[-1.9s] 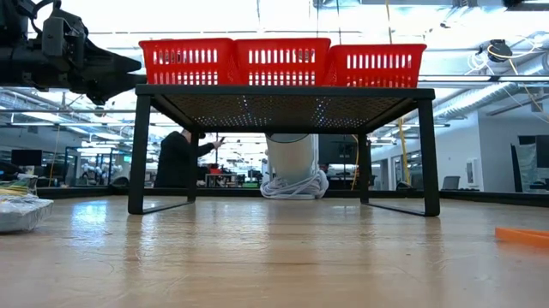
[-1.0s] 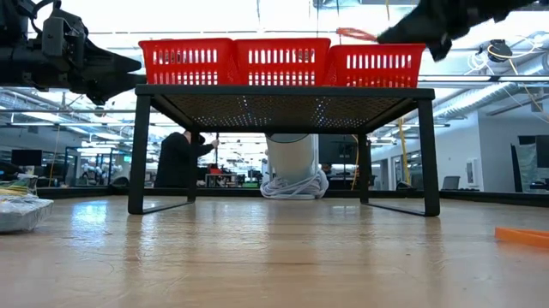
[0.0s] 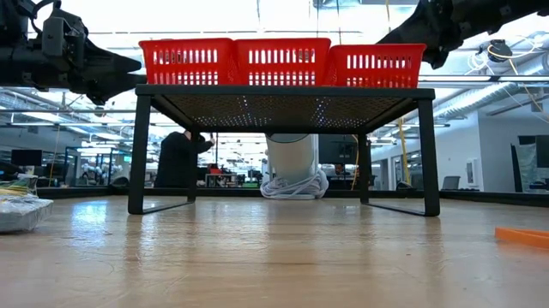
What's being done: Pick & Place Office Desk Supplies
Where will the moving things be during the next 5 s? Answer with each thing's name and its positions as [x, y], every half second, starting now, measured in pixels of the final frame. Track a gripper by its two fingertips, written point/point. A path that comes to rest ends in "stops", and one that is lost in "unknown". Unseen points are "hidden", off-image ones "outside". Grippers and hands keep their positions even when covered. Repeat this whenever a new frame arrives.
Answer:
orange plastic tool: [523, 237] [523, 237] [523, 237] [523, 237] [522, 237] [521, 237] [518, 220] [506, 179] [462, 124] [418, 69] [374, 15]
robot's right gripper: [378, 51]/[380, 58] outside outside outside/[529, 107] outside outside outside [481, 179]/[481, 179] [443, 55]/[443, 55] outside [369, 12]/[369, 12]

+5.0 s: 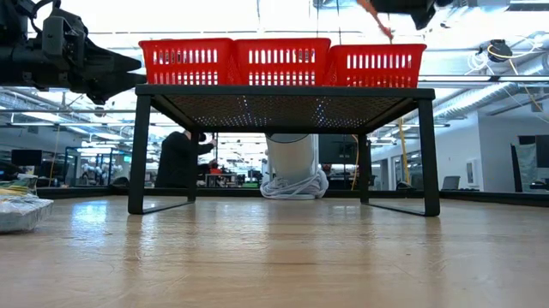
robot's left gripper: [148, 78]/[141, 65] [148, 78]/[141, 65] [148, 78]/[141, 65] [148, 78]/[141, 65] [148, 78]/[141, 65] [148, 78]/[141, 64] [148, 78]/[141, 65] [148, 78]/[141, 65] [148, 78]/[141, 65] [148, 75]/[141, 61] [146, 60]/[138, 33]
robot's right gripper: [369, 12]/[369, 12] [362, 28]/[363, 36] [361, 21]/[363, 34] [419, 11]/[412, 24] [442, 47]/[431, 58] [450, 57]/[441, 68] [460, 67]/[442, 79] [499, 73]/[463, 87] [500, 87]/[464, 102] stops

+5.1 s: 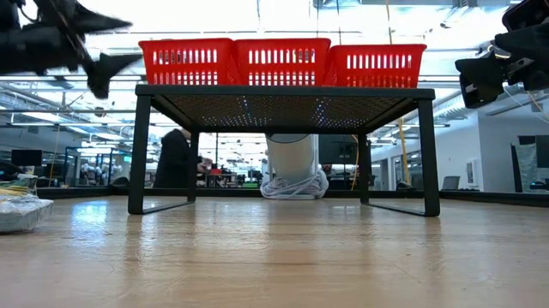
yellow and green crayon box: [15, 189] [15, 189] [15, 189] [15, 189] [21, 182] [25, 156] [31, 148] [39, 187] [37, 143] [36, 26] hidden
robot's left gripper: [144, 51]/[132, 21] [125, 41]/[104, 2] outside outside outside outside outside outside outside [19, 33]/[12, 26] outside

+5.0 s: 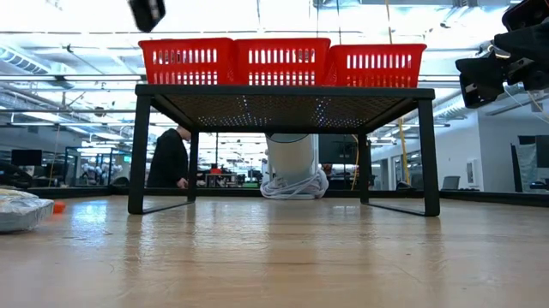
yellow and green crayon box: hidden hidden [280, 22] [287, 36] [298, 52] [306, 55] [309, 55] [308, 57] [285, 77] [274, 80] [274, 80]
robot's left gripper: outside outside [273, 32]/[277, 24] [275, 35]/[278, 30] [273, 37]/[280, 21] [272, 38]/[281, 18] outside [305, 6]/outside [296, 37]/[306, 10] [300, 10]/outside [194, 18]/outside

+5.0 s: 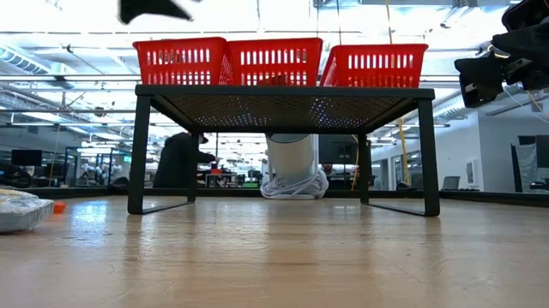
yellow and green crayon box: [274, 80] [274, 80] [274, 80] [282, 80] [290, 80] stops
plastic-wrapped stationery pack: [22, 210] [22, 210] [22, 210] [22, 210] [22, 210] [21, 206] [21, 202] [20, 185] [20, 169] [88, 9] hidden
red slotted basket: [182, 62] [182, 62] [182, 62] [189, 61] [196, 61] stops
red slotted basket: [274, 62] [274, 62] [274, 62] [282, 62] [291, 62] stops
robot's left gripper: [194, 18]/outside [135, 67]/[146, 57] [145, 87]/[158, 76] [158, 88]/[170, 77] [96, 62]/[95, 34] outside outside outside outside outside outside

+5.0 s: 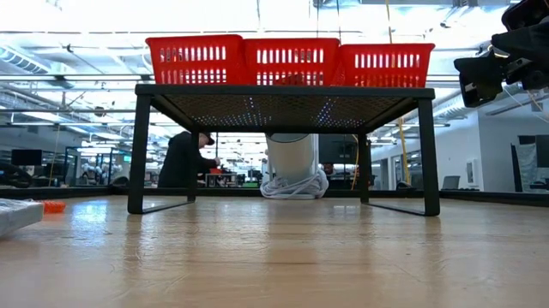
plastic-wrapped stationery pack: hidden hidden [302, 41] [298, 49] [294, 59] [290, 68] [285, 77] stops
robot's left gripper: outside outside [302, 47]/[305, 42] [297, 62]/[300, 59] [293, 67]/[297, 63] [290, 71]/[300, 61] [272, 16]/outside [143, 1]/outside outside outside outside

